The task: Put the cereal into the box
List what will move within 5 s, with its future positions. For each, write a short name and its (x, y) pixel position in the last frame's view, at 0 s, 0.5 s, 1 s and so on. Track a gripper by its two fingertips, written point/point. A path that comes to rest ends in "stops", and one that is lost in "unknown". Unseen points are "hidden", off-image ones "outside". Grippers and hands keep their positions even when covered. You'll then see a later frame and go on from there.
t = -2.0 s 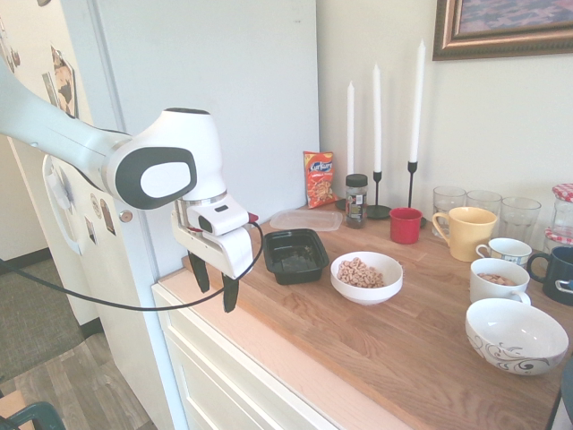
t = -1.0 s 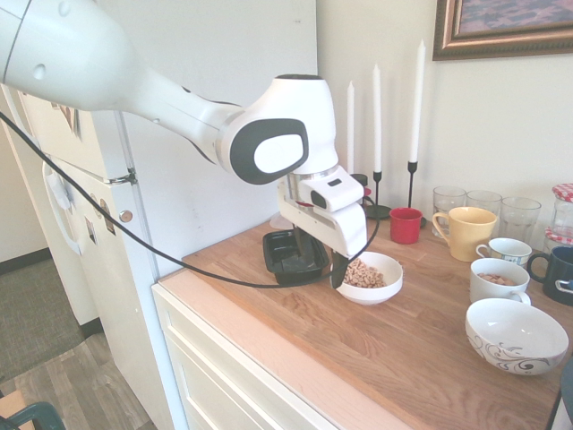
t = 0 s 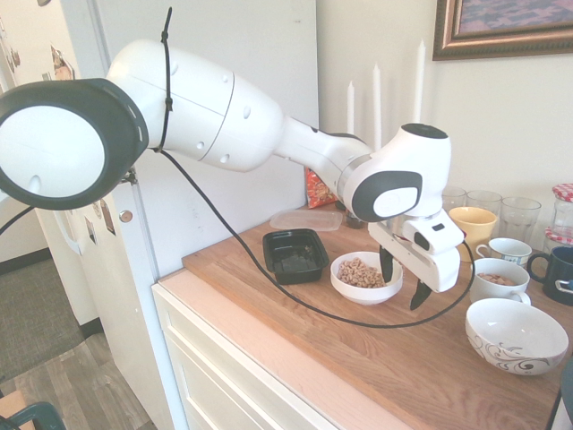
plain white bowl: (366, 278) (366, 278) (366, 278) (365, 278) (359, 272) (360, 269) (367, 266) (373, 259) (361, 232) (330, 219) (312, 226)
cereal: (360, 274) (360, 274) (360, 274) (359, 274) (355, 270) (355, 266) (362, 263) (368, 257) (357, 233) (327, 222) (309, 230)
robot gripper: (387, 281)/(412, 309) (382, 286)/(404, 314) (373, 279)/(395, 307) (374, 286)/(389, 305) (375, 291)/(381, 299) (375, 286)/(381, 293) (383, 278)/(389, 285) (392, 269)/(398, 276) (385, 238)/(390, 244) (352, 223)/(359, 229) (334, 228)/(341, 233)

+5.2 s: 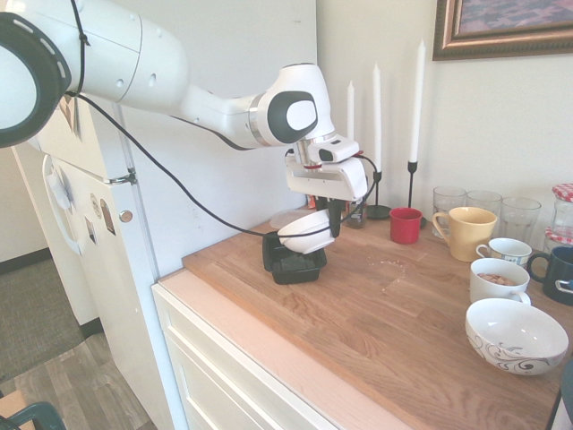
plain white bowl: (306, 231) (312, 235) (317, 224) (314, 216) (308, 216) (301, 222) (301, 224) (307, 225) (311, 226) (312, 219) (311, 214)
cereal: (304, 235) (309, 238) (313, 228) (310, 223) (304, 228) (295, 240) (292, 250) (293, 256) stops
robot gripper: (328, 232)/(336, 236) (331, 230)/(338, 234) (336, 215)/(343, 216) (329, 203)/(336, 202) (322, 201)/(328, 199) (313, 205)/(319, 203) (311, 206)/(317, 203) (315, 205)/(321, 202) (317, 204)/(323, 201) (317, 196)/(322, 192) (313, 190)/(319, 186)

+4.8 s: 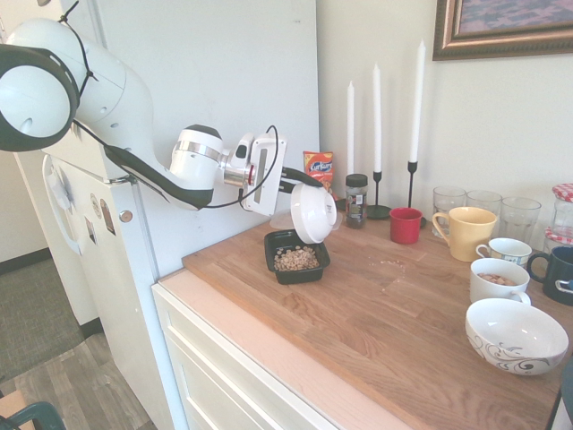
plain white bowl: (313, 213) (306, 215) (308, 210) (319, 202) (340, 202) (360, 213) (380, 250) (390, 276) (388, 281) stops
robot gripper: (316, 190)/(322, 185) (309, 191)/(314, 186) (313, 188)/(319, 184) (331, 187)/(338, 185) (359, 199)/(367, 202) (381, 222)/(388, 228) (399, 264)/(405, 271) (407, 292)/(413, 300) (403, 298)/(410, 306) (401, 299)/(408, 308) (398, 295)/(408, 310)

